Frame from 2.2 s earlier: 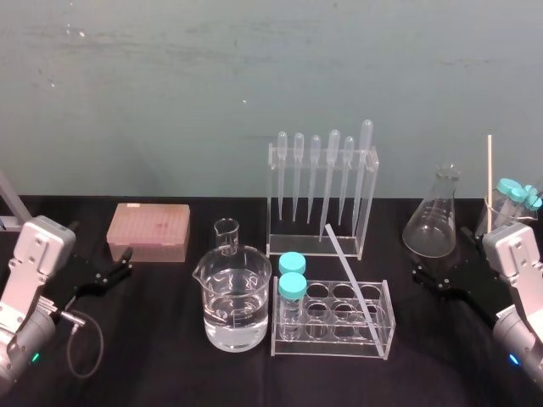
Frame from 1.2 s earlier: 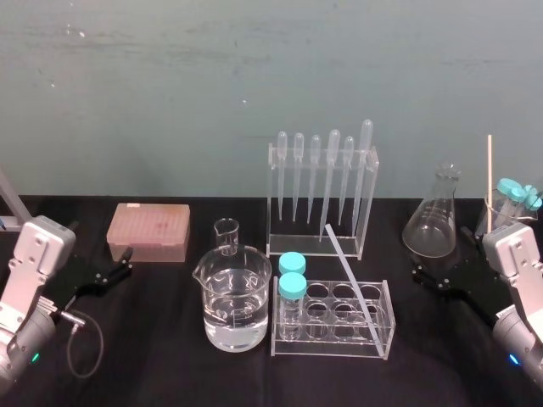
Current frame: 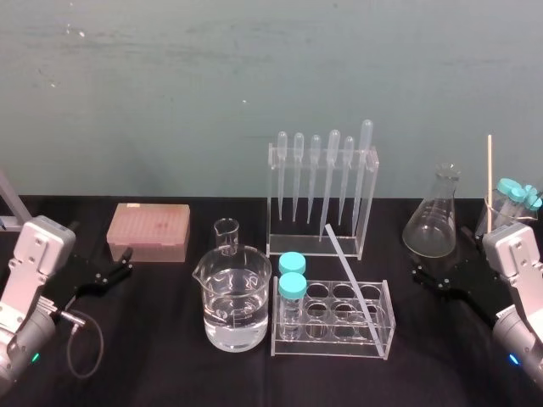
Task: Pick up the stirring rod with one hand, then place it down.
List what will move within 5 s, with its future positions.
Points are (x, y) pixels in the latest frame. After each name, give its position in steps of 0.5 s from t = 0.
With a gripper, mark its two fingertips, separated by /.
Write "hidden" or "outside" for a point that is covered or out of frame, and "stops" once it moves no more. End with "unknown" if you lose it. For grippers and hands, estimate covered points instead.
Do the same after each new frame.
translucent white stirring rod: (355, 290) (355, 290) (355, 290) (355, 290) (355, 290) (355, 290) (355, 290) (356, 289) (358, 288) (356, 285) (357, 257)
robot's right gripper: (412, 254)/(458, 230) (412, 252)/(459, 228) (382, 236)/(429, 200) (330, 246)/(368, 210) (314, 251)/(345, 227) (316, 255)/(347, 233) (316, 254)/(345, 233) (323, 248)/(338, 238) (332, 245)/(335, 243) (332, 245)/(335, 243) (327, 218)/(330, 216)

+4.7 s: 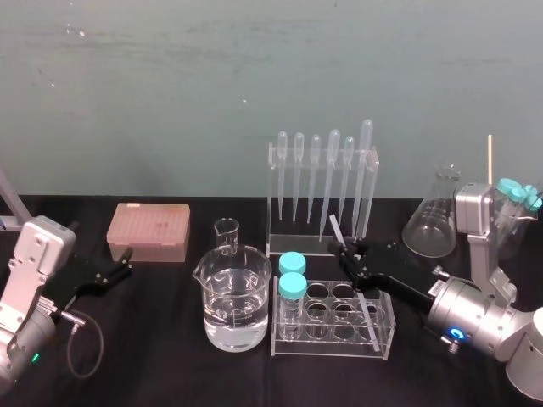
translucent white stirring rod: (355, 283) (358, 240) (364, 209) (377, 221) stops
robot's right gripper: (329, 241)/(331, 238) (328, 194)/(331, 191) (344, 172)/(348, 168) (362, 184)/(366, 181) stops

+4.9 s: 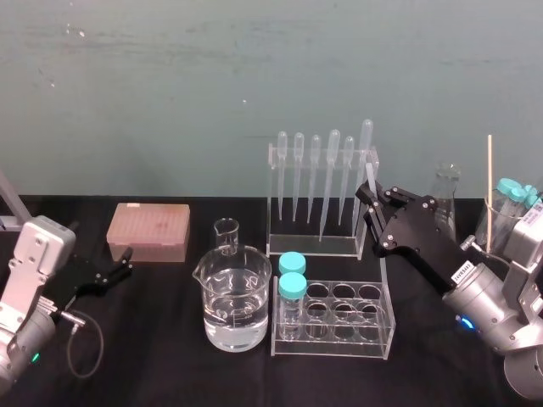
translucent white stirring rod: (378, 224) (377, 225) (368, 235) (357, 248) (356, 256) (356, 264) (356, 278) (355, 283) (355, 290) stops
robot's right gripper: (360, 185)/(364, 182) (358, 186)/(362, 183) (346, 199)/(350, 195) (335, 212)/(339, 208) (338, 215)/(342, 211) (336, 225)/(339, 222) (331, 239)/(334, 236) (332, 238)/(335, 235) (322, 242)/(338, 227) (315, 248)/(346, 221) (356, 208)/(398, 185)

